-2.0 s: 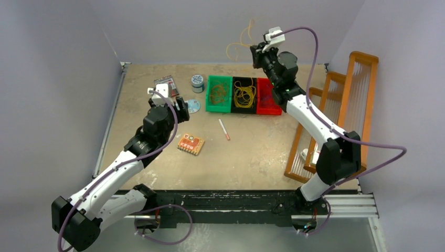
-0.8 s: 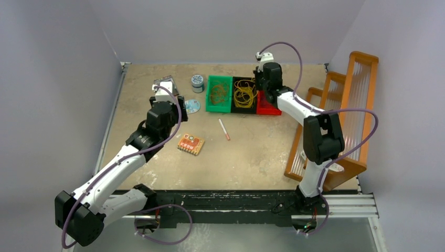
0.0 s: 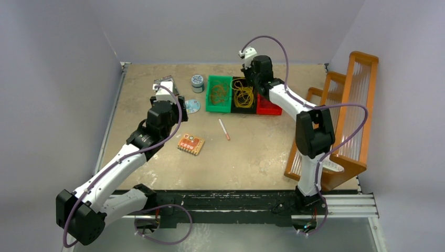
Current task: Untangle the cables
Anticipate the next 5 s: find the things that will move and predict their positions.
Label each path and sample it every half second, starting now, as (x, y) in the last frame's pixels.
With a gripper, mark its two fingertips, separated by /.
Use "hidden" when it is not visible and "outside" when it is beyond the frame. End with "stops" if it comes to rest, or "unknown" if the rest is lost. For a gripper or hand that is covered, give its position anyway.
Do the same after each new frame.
robot's right gripper: (248, 76)/(248, 76) (246, 89)/(246, 89) (246, 97)/(246, 97) (241, 91)/(247, 88) (248, 82)/(256, 78) (257, 85)/(263, 82) (256, 87)/(259, 86) (257, 86)/(257, 86) (253, 85)/(253, 85) (240, 88)/(240, 88) (240, 90)/(244, 87)

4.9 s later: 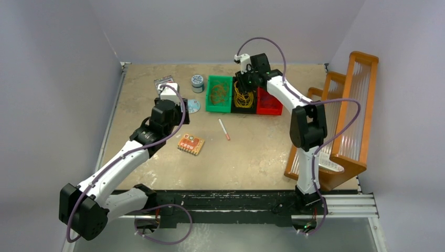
robot's right gripper: (240, 90)/(244, 87) (252, 71)/(261, 66) (238, 90)/(243, 86) (240, 91)/(244, 89) (242, 95)/(242, 95) (239, 90)/(244, 87) (248, 81)/(255, 78) (252, 86)/(257, 84) (253, 88)/(257, 86) (255, 87)/(255, 87) (251, 87)/(251, 87)

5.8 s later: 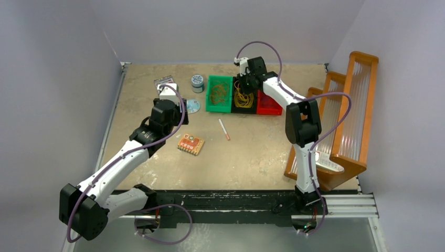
robot's right gripper: (241, 92)/(242, 92) (247, 81)/(250, 79) (252, 83)/(256, 81) (256, 88)/(260, 86) (256, 89)/(257, 88) (254, 89)/(254, 89) (251, 92)/(251, 92) (249, 96)/(249, 96) (252, 82)/(254, 81) (245, 88)/(248, 86) (244, 93)/(249, 90)

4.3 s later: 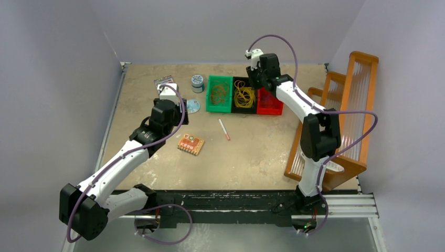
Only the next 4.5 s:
robot's left gripper: (171, 111)/(186, 111) (172, 111)/(187, 112) (167, 106)/(182, 103) (158, 109)/(173, 103) (147, 108)/(164, 102) (143, 110)/(162, 103) (142, 110)/(162, 102) (138, 110)/(157, 102) stops
robot's right gripper: (250, 83)/(254, 81) (243, 93)/(246, 91) (252, 79)/(264, 73) (272, 79)/(296, 74) (292, 82)/(319, 81) (291, 83)/(317, 82) (293, 82)/(320, 82) (293, 79)/(320, 80) stops

